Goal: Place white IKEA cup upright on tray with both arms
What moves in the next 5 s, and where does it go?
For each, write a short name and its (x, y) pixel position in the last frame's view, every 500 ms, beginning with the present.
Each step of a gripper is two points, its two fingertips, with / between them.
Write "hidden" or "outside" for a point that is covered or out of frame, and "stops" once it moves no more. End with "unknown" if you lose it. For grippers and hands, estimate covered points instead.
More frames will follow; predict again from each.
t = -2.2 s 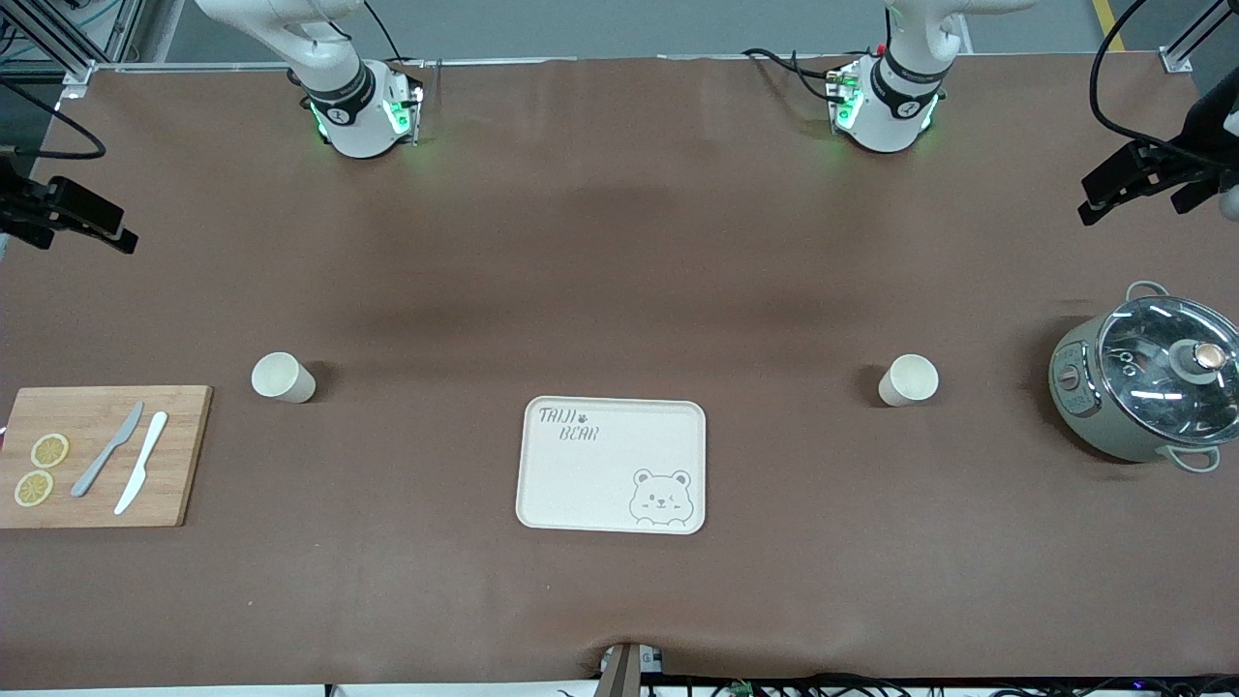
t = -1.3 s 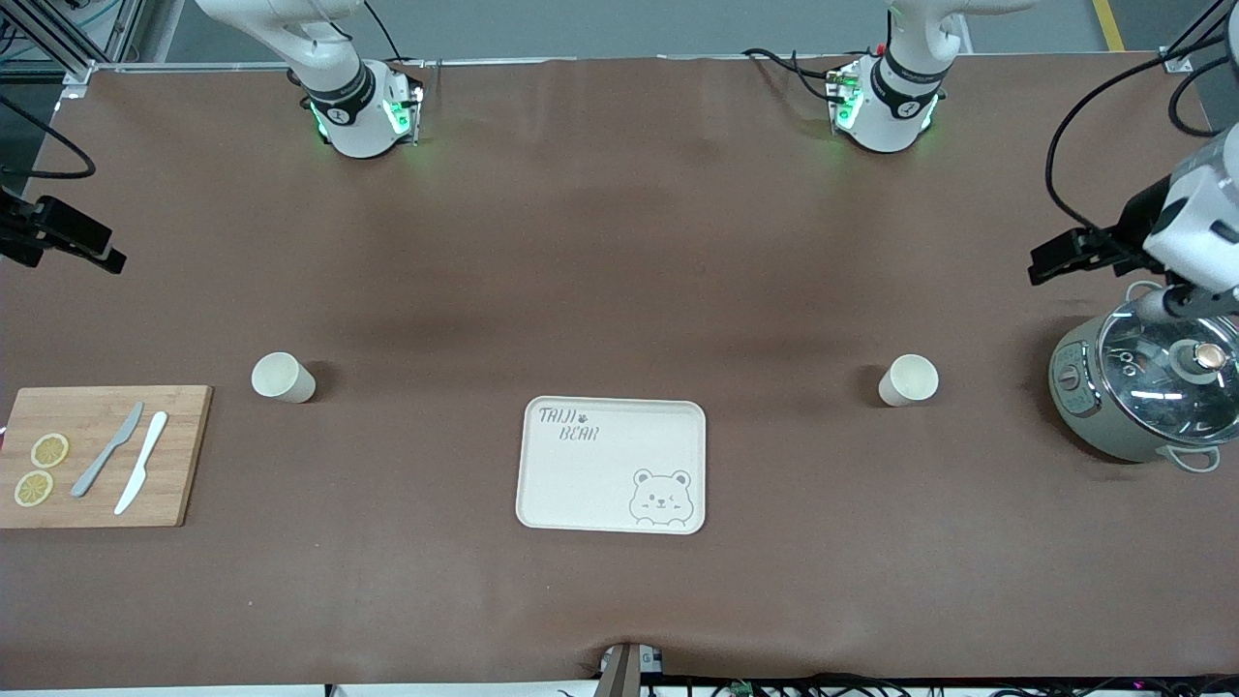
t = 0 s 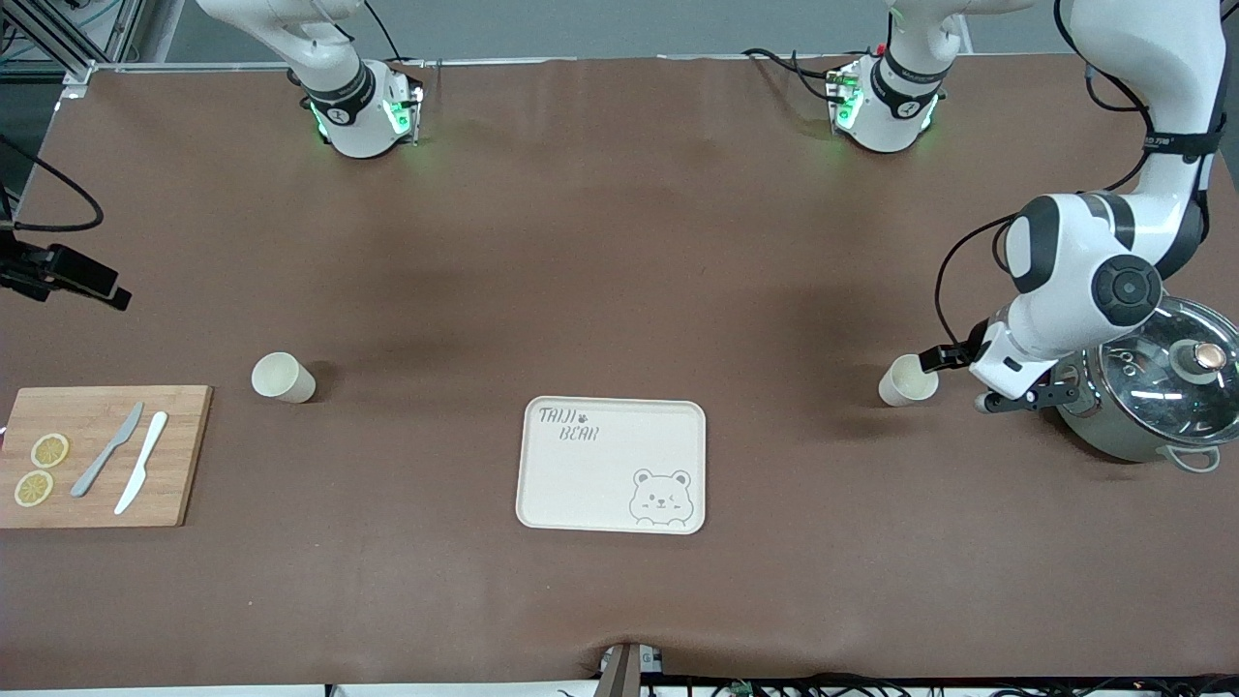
white cup: (908, 379) (908, 379) (904, 382) (864, 395) (786, 421) (705, 438) (672, 436) stops
white cup: (283, 378) (283, 378) (283, 378) (283, 378) (283, 378) (283, 376) (283, 374) (314, 374) (407, 377) (465, 392) (499, 438)
robot's left gripper: (926, 369)/(976, 362) (919, 382)/(961, 375) (924, 380)/(929, 379) (891, 393)/(893, 393) (800, 422)/(802, 422) (713, 441)/(715, 440) (685, 429)/(687, 428) (686, 458)/(718, 441) (790, 465)/(848, 443) (948, 459)/(1016, 447) (1050, 414)/(1126, 403)
robot's right gripper: (51, 295)/(125, 303) (75, 319)/(146, 328) (128, 364)/(190, 374) (148, 366)/(204, 376) (182, 360)/(235, 369) (233, 363)/(264, 367) (257, 366)/(258, 366) (278, 365)/(279, 365) (388, 359)/(390, 360) (454, 372)/(455, 373) (485, 414)/(486, 415)

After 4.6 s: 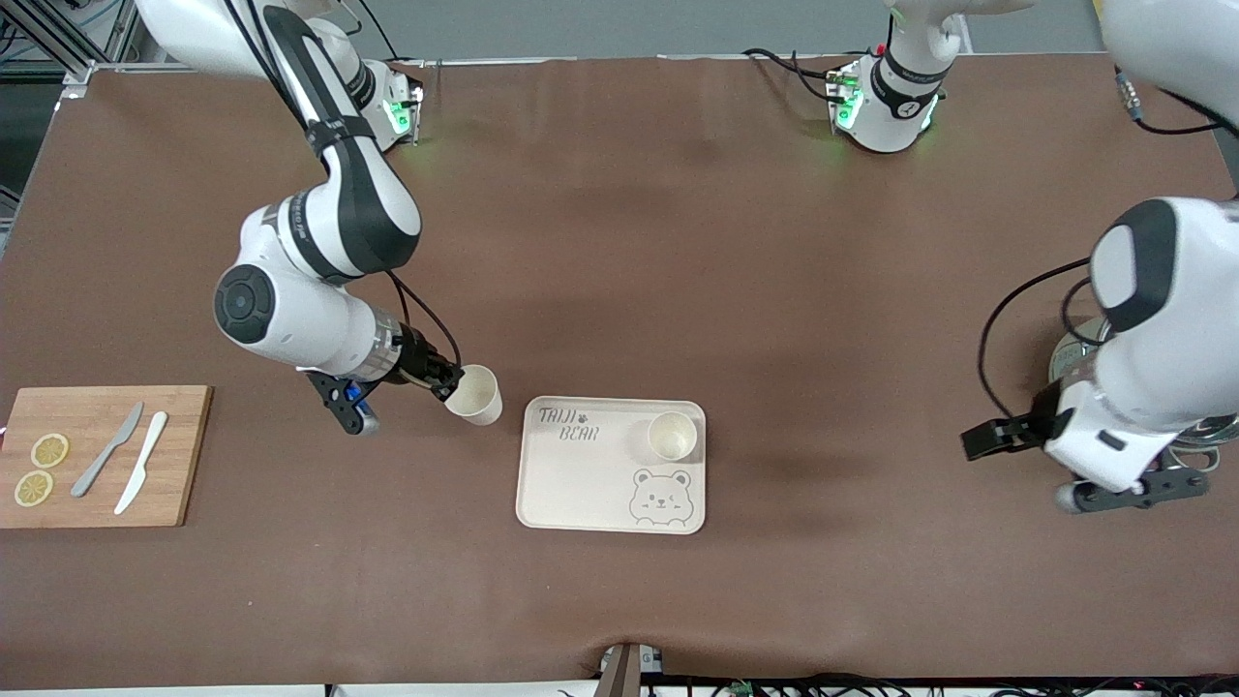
white cup: (472, 395) (503, 445) (542, 440) stops
robot's left gripper: (969, 454)/(1038, 443) (1062, 408)/(1139, 397) (1091, 361)/(1172, 349) (1112, 318)/(1196, 303) (1096, 295)/(1180, 282) (1066, 253)/(1151, 242) (1036, 249)/(1116, 242) (1035, 249)/(1116, 242) (1035, 249)/(1117, 244) (1043, 245)/(1126, 239) (1049, 246)/(1132, 240)
robot's right gripper: (458, 373)/(459, 374) (490, 422)/(491, 423) (528, 420)/(529, 421) (543, 419)/(543, 420) (529, 417)/(548, 441) (438, 398)/(478, 444) (266, 368)/(321, 399) (143, 329)/(214, 333) (100, 299)/(172, 291) (98, 269)/(171, 261) (56, 268)/(135, 263)

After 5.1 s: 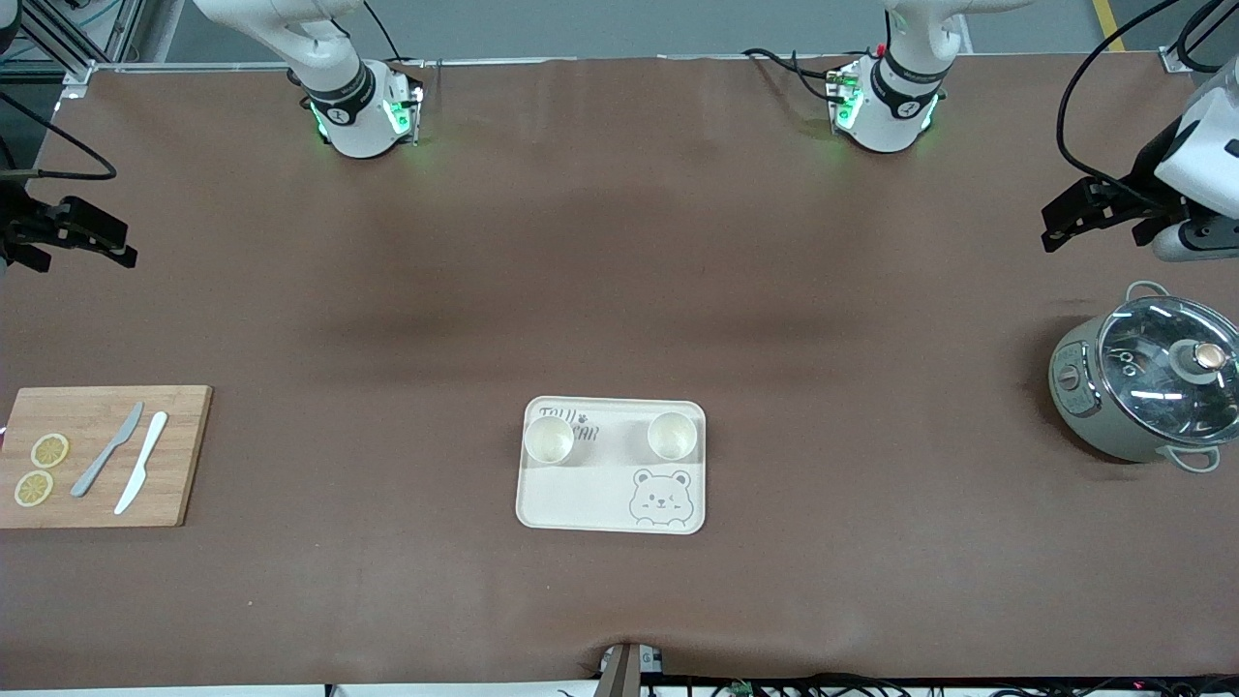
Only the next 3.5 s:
robot's left gripper: (1049, 246)/(1132, 240) (1045, 248)/(1128, 243) (1048, 248)/(1132, 243) (1050, 245)/(1134, 240) (1051, 242)/(1135, 236) (1057, 240)/(1141, 233) (1068, 226)/(1154, 218) (1076, 228)/(1161, 220)

